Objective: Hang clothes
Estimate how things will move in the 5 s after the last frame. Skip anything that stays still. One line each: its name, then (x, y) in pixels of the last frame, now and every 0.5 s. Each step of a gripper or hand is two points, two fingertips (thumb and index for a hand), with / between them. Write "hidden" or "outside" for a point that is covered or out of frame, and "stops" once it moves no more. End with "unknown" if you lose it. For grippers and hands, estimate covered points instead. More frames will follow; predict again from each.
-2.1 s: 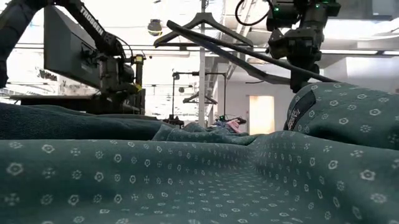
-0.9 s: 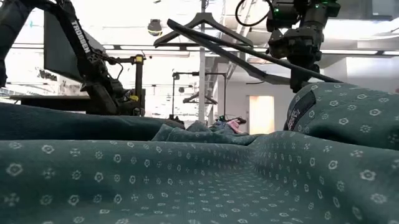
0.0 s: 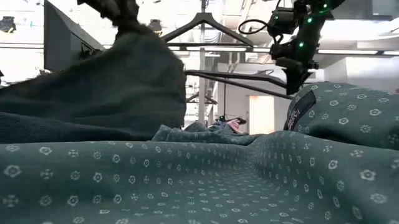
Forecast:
dark jeans: (109, 98) (116, 85) (130, 86) (150, 95) (163, 101) (165, 104) (162, 111) (145, 117) (131, 122) stops
black clothes hanger: (251, 82) (235, 88) (228, 82) (233, 79) (241, 81) (242, 86) (243, 94) (243, 101) (244, 107) stops
green patterned shirt: (221, 169) (221, 169) (218, 167) (212, 164) (209, 162) (209, 162) (211, 165) (215, 174) (218, 180) stops
left gripper: (138, 39)/(142, 37) outside (196, 27)/(199, 24) (200, 42)/(203, 40) (206, 57)/(209, 55) (207, 62)/(210, 59) (203, 72)/(207, 69) (196, 80)/(200, 77) (188, 87)/(193, 85) (178, 87)/(191, 82) (172, 84)/(194, 75)
right gripper: (287, 95)/(291, 95) (266, 97)/(271, 97) (246, 83)/(250, 84) (239, 75)/(244, 77) (241, 77)/(245, 78) (246, 82)/(250, 83) (250, 90)/(254, 92) (248, 100)/(253, 101) (247, 108)/(251, 110) stops

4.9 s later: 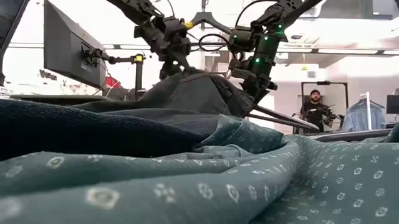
dark jeans: (131, 121) (131, 121) (131, 122) (130, 124) (128, 126) (127, 126) (126, 126) stops
black clothes hanger: (243, 106) (242, 106) (241, 105) (233, 97) (225, 89) (225, 89) (222, 88) (214, 87) (215, 93) stops
left gripper: (170, 83)/(192, 74) (178, 85)/(201, 78) (186, 88)/(210, 82) (191, 96)/(213, 92) (190, 102)/(207, 96) (189, 86)/(200, 82) (179, 79)/(187, 74) (164, 75)/(171, 72) (163, 85)/(173, 83) (166, 83)/(175, 81) (168, 80)/(177, 79)
right gripper: (249, 108)/(254, 110) (249, 107)/(253, 108) (249, 106)/(253, 107) (237, 96)/(242, 97) (223, 84)/(227, 85) (224, 84)/(229, 85) (222, 84)/(227, 85) (213, 84)/(218, 85) (214, 90)/(219, 92) stops

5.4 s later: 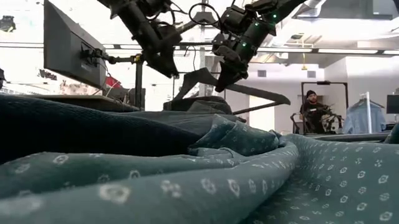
black clothes hanger: (216, 95) (215, 94) (214, 94) (212, 95) (207, 100) (209, 96) (211, 97) (212, 100) (212, 101) (214, 101) (218, 91)
left gripper: (170, 78)/(178, 77) (175, 86)/(182, 84) (180, 93)/(186, 90) (183, 98)/(188, 95) (183, 100)/(187, 97) (185, 96)/(189, 93) (187, 95)/(190, 93) (187, 97)/(190, 95) (187, 97)/(191, 95) (188, 97)/(191, 95) (190, 88)/(194, 86)
right gripper: (214, 91)/(219, 92) (214, 90)/(218, 92) (214, 90)/(218, 91) (214, 82)/(219, 85) (215, 65)/(221, 70) (225, 63)/(228, 74) (226, 77)/(234, 85) (223, 88)/(232, 95) (214, 96)/(222, 101) (211, 108)/(221, 112) (215, 100)/(221, 101)

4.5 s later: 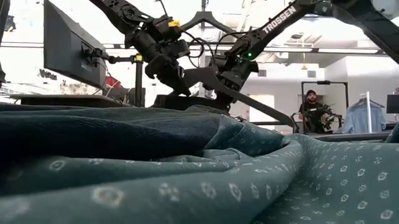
dark jeans: (123, 128) (125, 129) (115, 65) (120, 49) (129, 34) (147, 22) (149, 57) (162, 84) (186, 75) (180, 75) (176, 75)
black clothes hanger: (214, 101) (218, 91) (219, 51) (243, 23) (266, 5) hidden hidden hidden hidden hidden hidden
green patterned shirt: (219, 181) (222, 184) (221, 182) (221, 182) (221, 182) (221, 182) (225, 180) (231, 177) (232, 175) stops
left gripper: (188, 97)/(191, 95) (190, 88)/(194, 86) outside outside outside outside outside outside outside outside outside
right gripper: (211, 108)/(221, 112) (215, 100)/(221, 101) (231, 45)/(236, 47) (249, 31)/(254, 34) outside outside (257, 9)/(261, 15) (257, 6)/(262, 11) outside outside outside

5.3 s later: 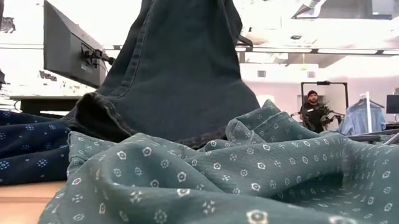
dark jeans: (176, 75) (191, 79) (206, 80) (213, 81) (210, 84) (206, 88) (207, 87) (207, 88) (212, 88) (219, 88) (217, 86)
black clothes hanger: hidden (196, 0) (205, 10) (211, 20) (209, 26) (204, 32) (205, 31) stops
left gripper: outside outside (145, 18)/(149, 16) (147, 20)/(151, 17) (148, 20)/(152, 18) (147, 20)/(152, 17) (154, 41)/(158, 38) (155, 63)/(159, 60) (155, 69)/(159, 65) stops
right gripper: outside outside (240, 6)/(243, 9) (241, 9)/(244, 13) (240, 19)/(243, 23) (238, 31)/(241, 35) (230, 32)/(235, 42) (215, 64)/(218, 78) (217, 82)/(220, 100) (226, 80)/(230, 96) (228, 81)/(233, 95)
human hand: outside outside outside outside outside outside outside outside (370, 20)/(347, 29) (365, 27)/(350, 21) (374, 21)/(360, 20)

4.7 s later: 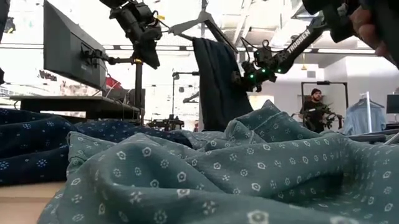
navy patterned shirt: (75, 145) (75, 145) (75, 145) (75, 145) (75, 145) (75, 145) (84, 145) (87, 145) (85, 145) (85, 145) (70, 145)
left gripper: (156, 70)/(160, 65) (155, 70)/(159, 66) (145, 82)/(150, 77) (146, 78)/(152, 74) (129, 92)/(138, 88) (108, 122)/(120, 119) (140, 129)/(151, 126) (155, 122)/(164, 118) (100, 114)/(108, 111) (42, 121)/(55, 119) (10, 121)/(16, 119)
right gripper: (229, 78)/(234, 93) (227, 82)/(232, 96) (250, 68)/(257, 72) (260, 35)/(266, 43) (263, 36)/(267, 49) (268, 37)/(267, 52) (271, 39)/(268, 54) (271, 39)/(269, 55) (257, 43)/(258, 61) (198, 57)/(205, 84) (175, 113)/(195, 128)
human hand: (363, 30)/(352, 17) (382, 15)/(366, 21) outside outside outside outside outside outside outside outside outside

